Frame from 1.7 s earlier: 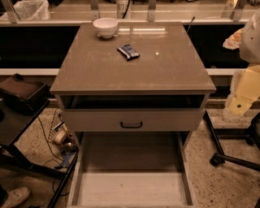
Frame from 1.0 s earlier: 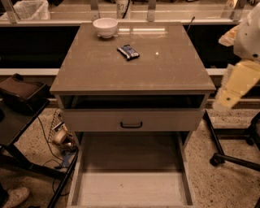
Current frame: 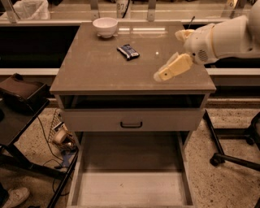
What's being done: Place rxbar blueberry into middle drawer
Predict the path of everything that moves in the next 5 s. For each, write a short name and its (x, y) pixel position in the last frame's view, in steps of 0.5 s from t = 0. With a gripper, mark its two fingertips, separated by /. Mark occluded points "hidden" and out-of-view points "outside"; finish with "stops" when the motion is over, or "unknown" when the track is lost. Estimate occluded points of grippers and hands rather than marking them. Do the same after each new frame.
robot gripper: (156, 78)/(176, 35) (151, 70)/(177, 29) (144, 67)/(172, 29) (135, 68)/(162, 32) (122, 70)/(148, 38) (117, 68)/(143, 39) (116, 66)/(143, 38) (116, 58)/(141, 37) (115, 60)/(140, 41) (113, 62)/(138, 44) (114, 60)/(133, 46)

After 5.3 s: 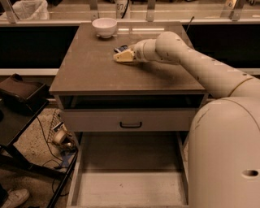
blue rxbar snack bar: (126, 54) (123, 55) (123, 55) (123, 55) (123, 55) (130, 32) (139, 9) (157, 12) (166, 31) (175, 50) (201, 82)
robot gripper: (115, 58)/(128, 48) (116, 57)/(123, 50) (116, 56)/(123, 50) (116, 56)/(123, 50) (116, 56)/(123, 50) (124, 34)/(130, 27) (133, 12)/(141, 3) (150, 16)/(159, 6) (158, 35)/(167, 24) (167, 55)/(176, 42) (194, 89)/(202, 72)

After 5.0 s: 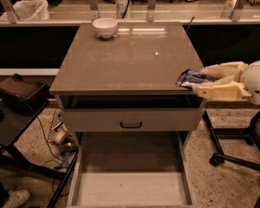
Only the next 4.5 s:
blue rxbar snack bar: (201, 82) (195, 83) (177, 103) (153, 131) (130, 159) (125, 164) (121, 168) (119, 173) (121, 177) (123, 182)
robot gripper: (194, 89)/(202, 72) (188, 90)/(196, 73) (170, 109)/(178, 93) (148, 138)/(154, 121) (125, 166)/(130, 150) (121, 170)/(126, 155) (117, 174)/(121, 160) (115, 177)/(120, 163) (114, 178)/(121, 160) (113, 178)/(123, 157)

